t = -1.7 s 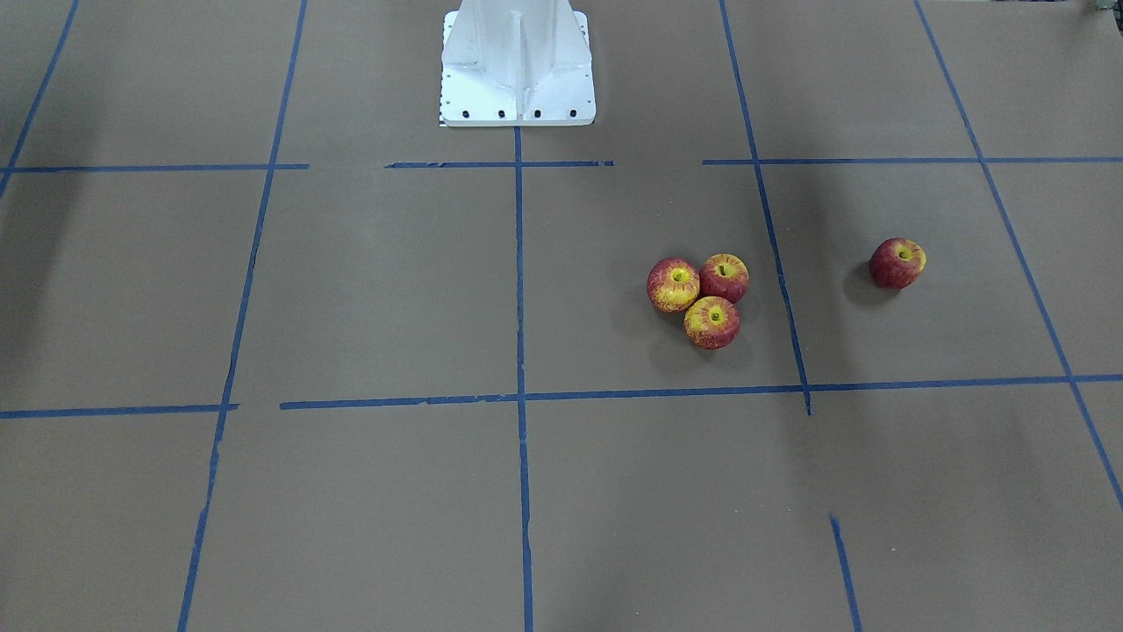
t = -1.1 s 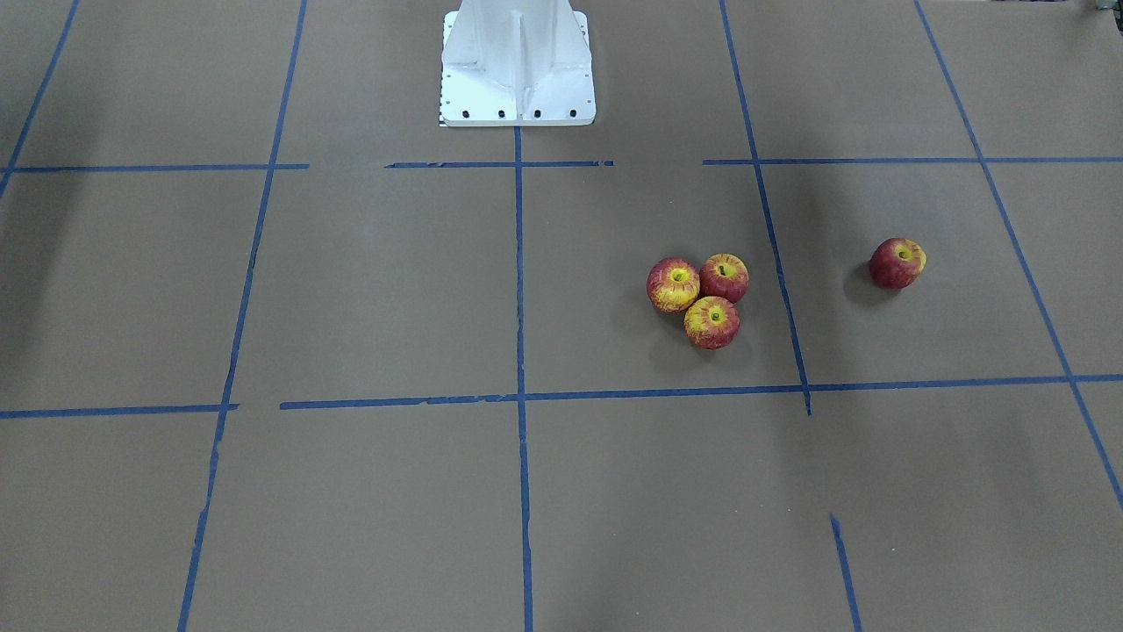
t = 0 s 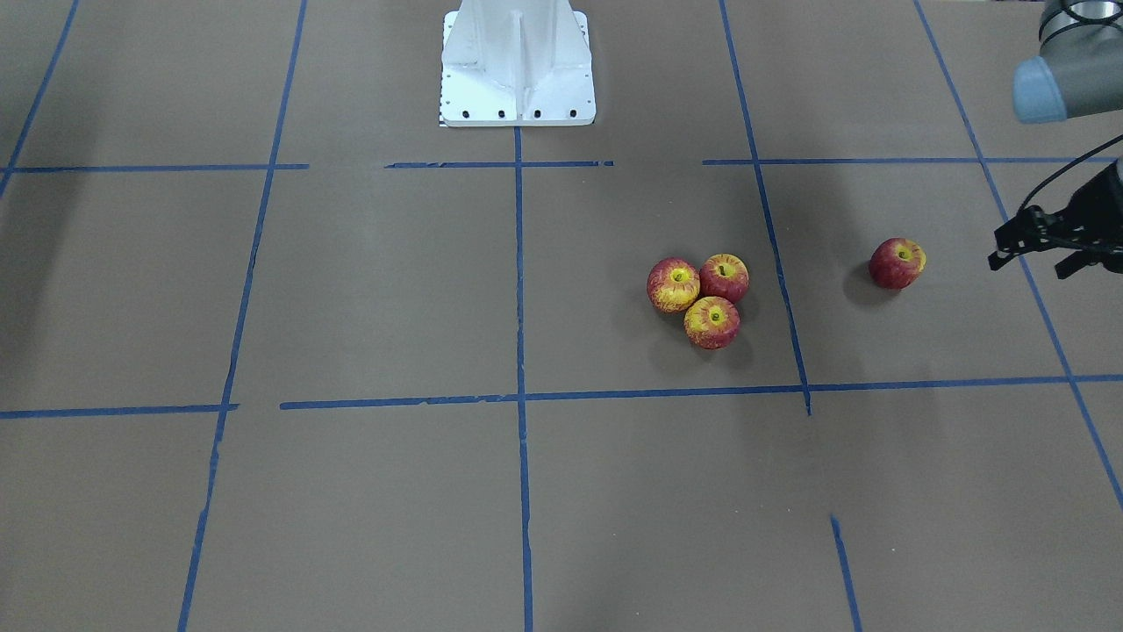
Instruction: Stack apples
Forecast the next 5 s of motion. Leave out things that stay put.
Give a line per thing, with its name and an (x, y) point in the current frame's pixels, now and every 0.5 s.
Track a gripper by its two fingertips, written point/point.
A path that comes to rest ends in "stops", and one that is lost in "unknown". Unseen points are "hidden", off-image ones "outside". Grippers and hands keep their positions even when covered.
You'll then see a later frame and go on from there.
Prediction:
red apple: (897, 263) (897, 263) (897, 263) (897, 263) (897, 263) (890, 264) (840, 268) (790, 272) (756, 272) (724, 272) (719, 273)
robot's left gripper: (1014, 272)/(954, 264) (949, 261)/(893, 257) (926, 258)/(871, 256) (918, 260)/(863, 258) (920, 268)/(866, 266) (915, 272)/(866, 270) (887, 269)/(844, 265) (813, 281)/(769, 282) (737, 272)/(693, 276) (729, 276)/(685, 281) (729, 279)/(685, 284)

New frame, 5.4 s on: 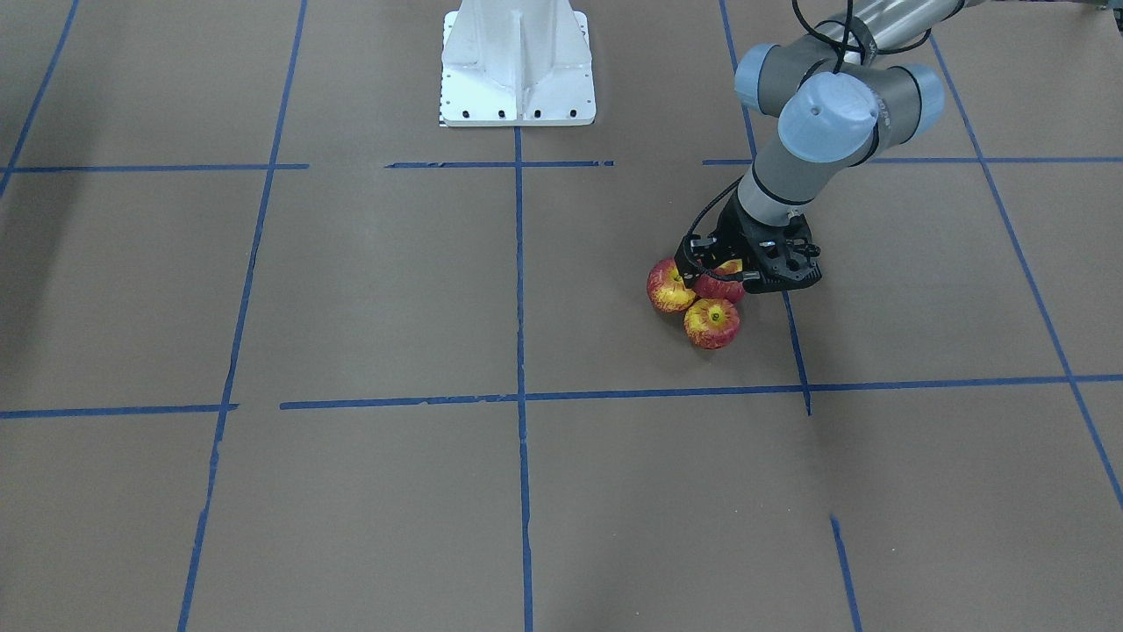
robot's left gripper: (730, 280)/(686, 285) (736, 277)/(681, 283) (770, 262)/(709, 268) (896, 261)/(824, 258) outside/(1066, 256) outside outside outside stops

